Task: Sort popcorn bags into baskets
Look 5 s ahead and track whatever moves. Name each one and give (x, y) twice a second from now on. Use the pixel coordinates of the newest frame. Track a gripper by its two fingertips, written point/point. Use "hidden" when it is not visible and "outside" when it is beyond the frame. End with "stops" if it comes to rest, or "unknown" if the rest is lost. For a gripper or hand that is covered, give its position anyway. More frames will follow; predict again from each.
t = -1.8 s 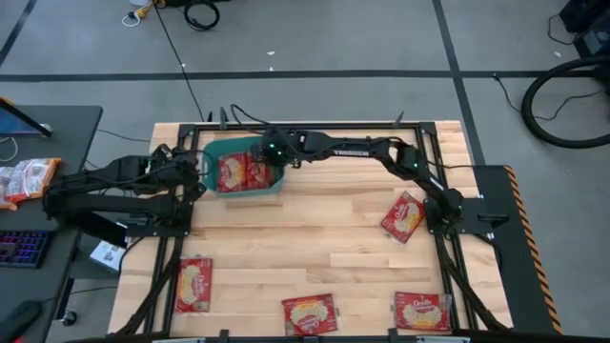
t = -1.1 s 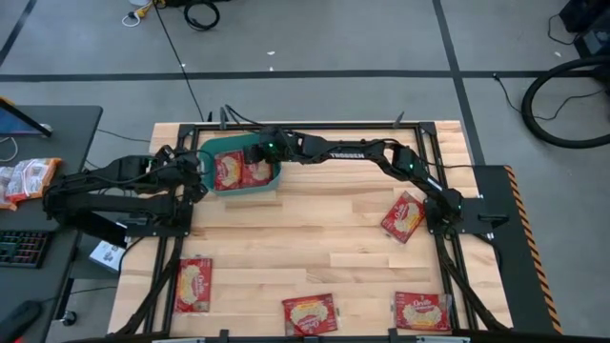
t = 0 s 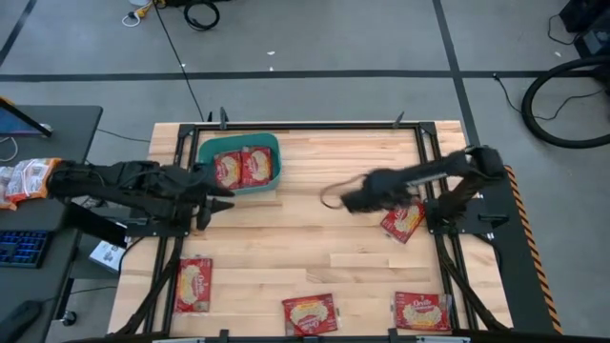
red popcorn bag: (403, 217) (403, 217) (387, 212) (378, 210) (378, 210) (381, 211) (350, 189) (318, 167) (310, 160) (302, 155) (280, 158)
robot's left gripper: (235, 195)/(236, 205) (237, 190)/(239, 200) (236, 181)/(239, 190) (239, 180)/(245, 187) (242, 184)/(248, 192) (244, 179)/(250, 187) (241, 182)/(248, 189) (259, 183)/(267, 187) (292, 168)/(296, 169) (298, 158)/(301, 159) (298, 159)/(298, 159)
robot's right gripper: (385, 203)/(398, 201) (391, 213)/(402, 217) (385, 210)/(386, 210) (349, 185)/(349, 185) (350, 197)/(368, 200) (360, 206)/(375, 209) (360, 206)/(361, 206) (319, 183)/(320, 182) (305, 177)/(306, 176) (303, 174)/(304, 173) (292, 188)/(297, 181)

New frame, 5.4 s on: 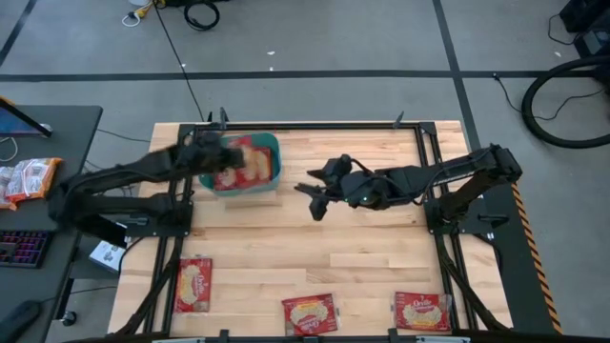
red popcorn bag: (239, 158) (230, 170) (231, 175) stops
red popcorn bag: (310, 314) (310, 314) (310, 314) (310, 314) (310, 314) (310, 314) (310, 314) (311, 314) (283, 260) (262, 221) (259, 218)
robot's left gripper: (243, 155)/(245, 155) (224, 162)/(225, 162) (231, 165)/(236, 165) (216, 167)/(224, 169) (225, 170)/(233, 170) (264, 238)/(269, 242) (278, 284)/(282, 296) (302, 311)/(304, 325) (281, 245)/(287, 257) (280, 254)/(292, 253) (260, 249)/(272, 245)
robot's right gripper: (298, 185)/(306, 174) (292, 181)/(300, 172) (295, 183)/(304, 175) (302, 202)/(310, 193) (319, 214)/(322, 209) (333, 222)/(334, 219) (335, 235)/(337, 233) (331, 301)/(331, 301) (337, 329)/(337, 329) outside outside

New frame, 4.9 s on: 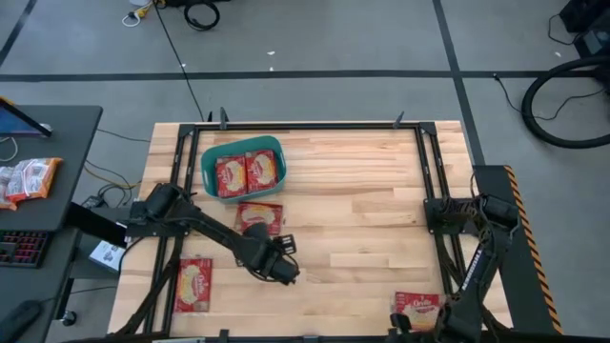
red popcorn bag: (259, 218) (259, 218) (258, 216) (259, 216) (259, 216) (263, 223) (265, 237) (265, 251) (269, 247) (274, 243) (272, 228)
robot's left gripper: (264, 248)/(276, 244) (266, 237)/(277, 231) (270, 233)/(280, 226) (270, 237)/(270, 237) (291, 208)/(292, 208) (276, 220)/(277, 220) (264, 261)/(267, 261) (238, 268)/(254, 269) (243, 262)/(259, 261) (257, 258)/(264, 259) (265, 240)/(265, 240)
robot's right gripper: outside outside (404, 315)/(404, 314) (403, 312)/(404, 311) (399, 307)/(399, 306) (412, 311)/(413, 310) (410, 307)/(410, 307) (403, 296)/(405, 288) (409, 306)/(413, 292) (406, 290)/(411, 276) (416, 288)/(418, 274)

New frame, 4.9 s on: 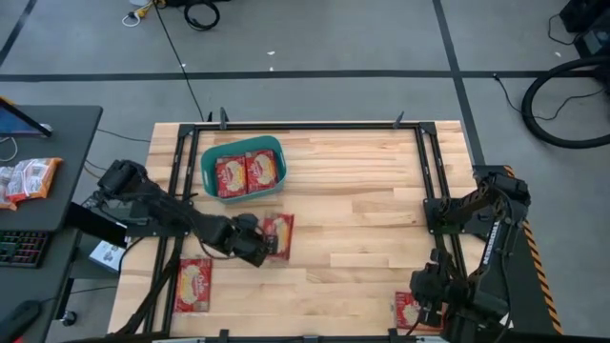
teal plastic basket: (243, 169) (243, 169) (243, 169) (260, 168) (270, 168) (270, 168) (271, 167) (273, 167) stops
red popcorn bag: (232, 176) (232, 176) (232, 176) (248, 177) (257, 178) (257, 178) (258, 178) (261, 178) stops
red popcorn bag: (277, 237) (238, 165) (255, 164) (273, 166) (283, 166) (284, 166) (285, 166) (288, 166) stops
robot's left gripper: (264, 245)/(265, 245) (229, 180)/(229, 180) (243, 165)/(243, 165) (260, 166)/(260, 166) (266, 166)/(271, 166) (263, 170)/(272, 170) (272, 174)/(285, 173) (276, 182)/(288, 181) (276, 178)/(281, 179) (299, 166)/(303, 167) (307, 170)/(311, 171)
robot's right gripper: (414, 288)/(417, 274) (414, 286)/(416, 271) (416, 297)/(418, 282) (429, 301)/(433, 288) (429, 293)/(433, 280) (424, 296)/(428, 283) (425, 295)/(430, 282) (426, 297)/(430, 284) (425, 297)/(429, 284) (417, 286)/(420, 274) (409, 287)/(411, 274)

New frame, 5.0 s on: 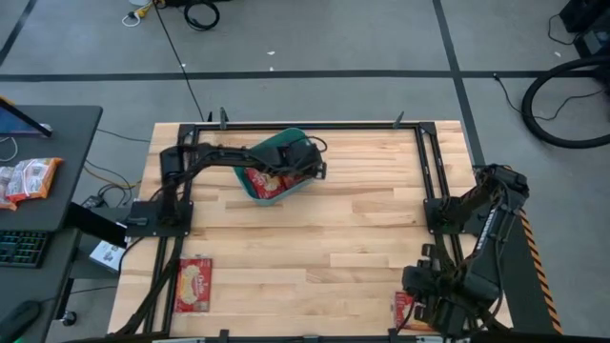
red popcorn bag: (421, 312) (421, 312) (421, 312) (421, 310) (420, 305) (319, 271) (307, 269) (307, 269) (303, 258) (289, 226) (269, 182)
robot's left gripper: (306, 169)/(311, 169) (318, 202)/(322, 206) (293, 307)/(294, 313) (286, 286)/(288, 292) (294, 282)/(296, 288) (308, 270)/(311, 274) (295, 283)/(306, 285) (291, 273)/(306, 273) (293, 268)/(303, 268) (286, 214)/(287, 214) (254, 171)/(255, 170)
robot's right gripper: (411, 287)/(413, 274) (387, 275)/(386, 262) (380, 320)/(377, 307) (393, 309)/(396, 301) (423, 293)/(425, 285) (359, 282)/(359, 273) (392, 295)/(393, 286) (397, 299)/(399, 290) (391, 292)/(392, 283) (386, 268)/(386, 258) (384, 242)/(384, 232)

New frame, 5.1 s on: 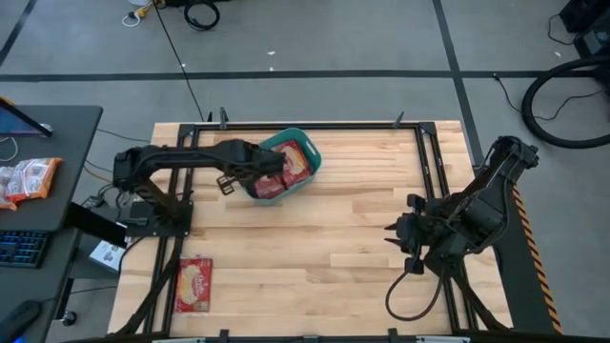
red popcorn bag: (193, 285) (193, 285) (193, 285) (193, 285) (193, 285) (222, 292) (246, 294) (239, 284) (207, 270) stops
robot's left gripper: (252, 176)/(253, 175) (257, 184)/(259, 183) (257, 186)/(268, 185) (214, 262)/(229, 268) (184, 265)/(202, 268) (233, 276)/(248, 281) (255, 296)/(270, 296) (248, 300)/(258, 314) (193, 267)/(203, 283) (204, 305)/(222, 310) (188, 271)/(193, 289)
robot's right gripper: (386, 240)/(386, 231) (394, 227)/(395, 217) (394, 220)/(395, 211) (391, 253)/(393, 246) (376, 269)/(377, 262) (379, 264)/(380, 257) (367, 251)/(367, 245) (370, 260)/(370, 253) (370, 260)/(370, 253) (363, 258)/(362, 252) (367, 266)/(367, 259)

